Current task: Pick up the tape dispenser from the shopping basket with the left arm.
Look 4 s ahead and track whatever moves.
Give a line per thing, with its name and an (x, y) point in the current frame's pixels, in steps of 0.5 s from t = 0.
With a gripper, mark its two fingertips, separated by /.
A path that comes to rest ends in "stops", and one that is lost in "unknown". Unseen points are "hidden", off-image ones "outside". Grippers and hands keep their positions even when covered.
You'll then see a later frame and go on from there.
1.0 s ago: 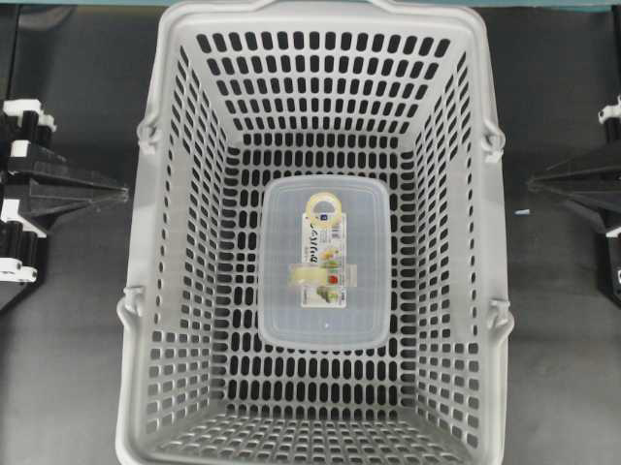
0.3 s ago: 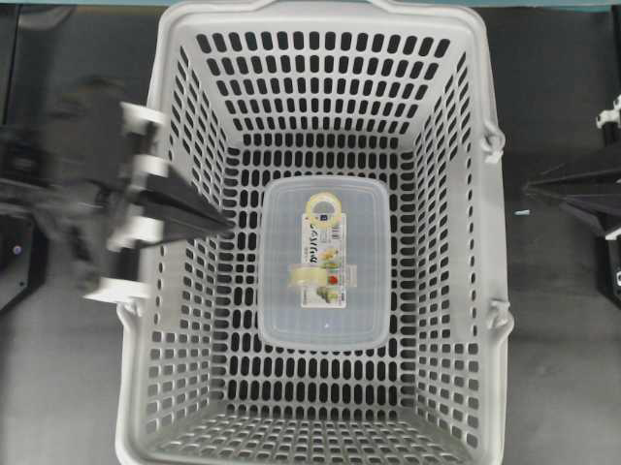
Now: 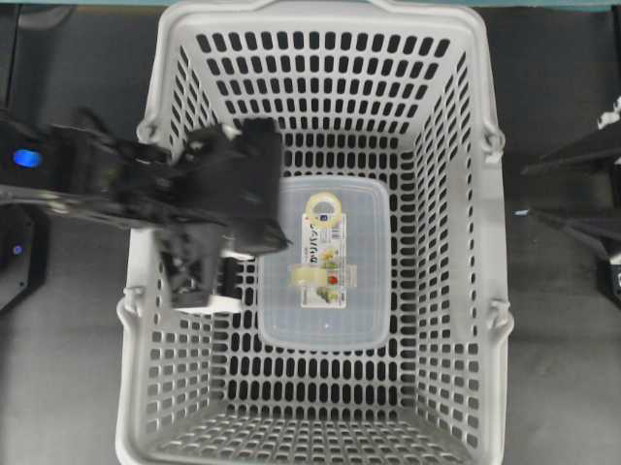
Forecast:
clear tape dispenser with yellowish tape: (322, 276) (322, 276) (322, 276) (324, 276) (331, 273) stops
left gripper: (291, 241)/(288, 248) (317, 243)/(311, 283) (314, 256)/(310, 292) (315, 267)/(312, 284) (320, 263)/(317, 282) stops
right gripper: (521, 171)/(532, 214) (528, 159)/(535, 218) (532, 158)/(538, 217) (535, 158)/(543, 217) (533, 164)/(541, 222) stops

